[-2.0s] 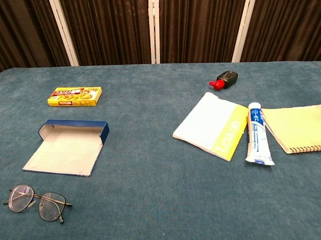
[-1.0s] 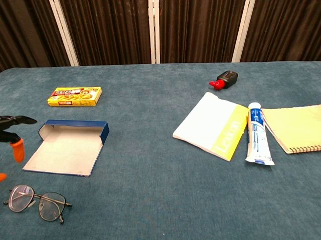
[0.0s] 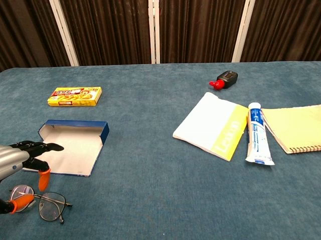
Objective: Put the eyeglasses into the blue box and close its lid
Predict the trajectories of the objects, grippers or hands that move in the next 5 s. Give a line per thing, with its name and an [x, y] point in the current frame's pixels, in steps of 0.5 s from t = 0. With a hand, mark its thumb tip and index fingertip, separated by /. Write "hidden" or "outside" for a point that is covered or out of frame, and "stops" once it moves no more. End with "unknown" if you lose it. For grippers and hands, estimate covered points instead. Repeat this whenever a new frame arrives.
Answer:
thin-framed eyeglasses: [38, 203] [38, 202] [43, 186] [56, 143] [64, 139] [65, 139] [68, 142] [71, 141] [76, 136] [77, 132] [77, 132]
robot hand with orange fingertips: [33, 197]/[42, 190] [36, 196]/[41, 193] [40, 180]/[43, 179] [52, 139]/[55, 137] [62, 135]/[66, 134] [61, 136]/[69, 128] [59, 143]/[77, 107] [67, 141]/[86, 97] [77, 133]/[93, 91] [72, 136]/[91, 91] [55, 154]/[81, 106]

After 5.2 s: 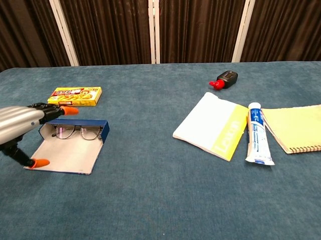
thin-framed eyeglasses: [77, 132] [77, 132] [77, 132] [77, 132] [77, 132] [78, 130] [81, 126] [81, 129] [78, 138] [67, 150] [55, 162]
blue box with lid: [68, 145] [68, 145] [68, 145] [68, 145] [68, 145] [69, 143] [73, 133] [74, 133] [73, 139] [64, 151] [52, 162]
robot hand with orange fingertips: [49, 162]/[78, 112] [53, 173]/[81, 133] [57, 174]/[82, 136] [58, 174]/[82, 136] [58, 174]/[80, 139] [59, 170]/[78, 139] [61, 148]/[78, 127] [61, 140]/[73, 129] [61, 145]/[65, 139] [47, 150]/[53, 145] [35, 157]/[41, 153]

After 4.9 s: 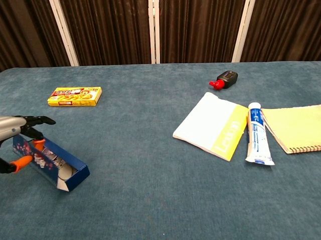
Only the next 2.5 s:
robot hand with orange fingertips: [32, 157]/[39, 153] [45, 154]/[54, 142] [45, 153]/[71, 109] [40, 178]/[74, 131] [42, 176]/[72, 138] [38, 178]/[69, 137]

